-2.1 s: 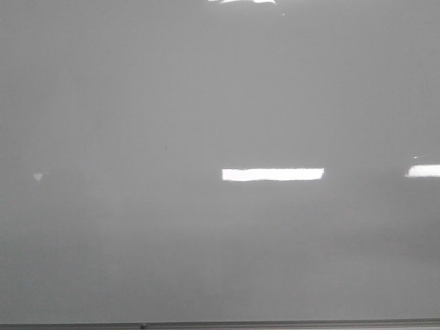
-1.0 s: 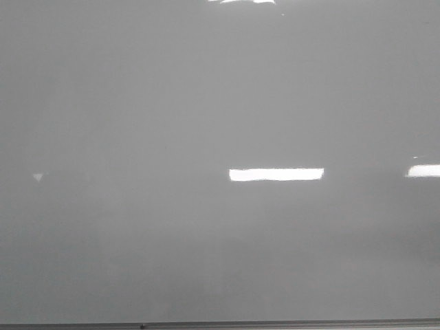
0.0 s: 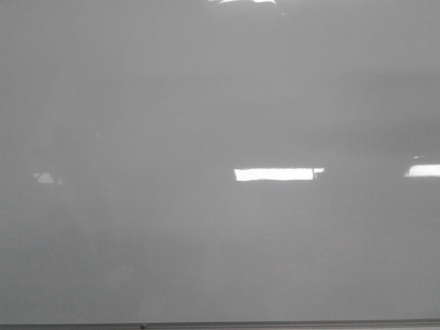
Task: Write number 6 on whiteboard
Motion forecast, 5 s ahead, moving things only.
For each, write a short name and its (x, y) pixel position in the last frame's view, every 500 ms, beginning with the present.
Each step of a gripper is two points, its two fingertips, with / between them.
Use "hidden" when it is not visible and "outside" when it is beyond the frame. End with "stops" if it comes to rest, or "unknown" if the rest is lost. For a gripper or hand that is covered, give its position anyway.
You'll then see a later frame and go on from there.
white marker with black tip and taped padding: hidden hidden hidden hidden hidden hidden hidden (168, 110) (195, 106) (230, 106) (301, 87)
left gripper: outside outside outside outside outside outside outside (132, 117)/(140, 145) (161, 110)/(169, 140) (164, 99)/(173, 160) (169, 98)/(171, 155)
right gripper: outside outside outside outside outside outside outside (321, 114)/(331, 76) (212, 116)/(211, 93) (252, 104)/(252, 75) (328, 84)/(327, 57)

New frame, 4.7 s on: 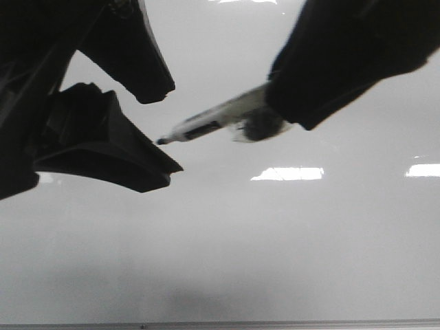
white marker with black tip and taped padding: (253, 107) (335, 73) (351, 48) (276, 38) (244, 41) (239, 52) (234, 63) (200, 88) (161, 92) (159, 87) (29, 46)
left gripper: (165, 92)/(175, 174) (171, 102)/(168, 142) (175, 108)/(164, 124) outside outside outside outside (91, 50)/(91, 92) (141, 76)/(150, 120) (140, 79)/(151, 109) outside
right gripper: (274, 107)/(272, 77) (367, 69)/(366, 43) (382, 45)/(382, 24) (293, 41)/(292, 24) (257, 46)/(256, 29) (254, 57)/(255, 37) (252, 68)/(253, 44) (238, 86)/(231, 53) (205, 91)/(196, 51) (227, 79)/(196, 49) outside

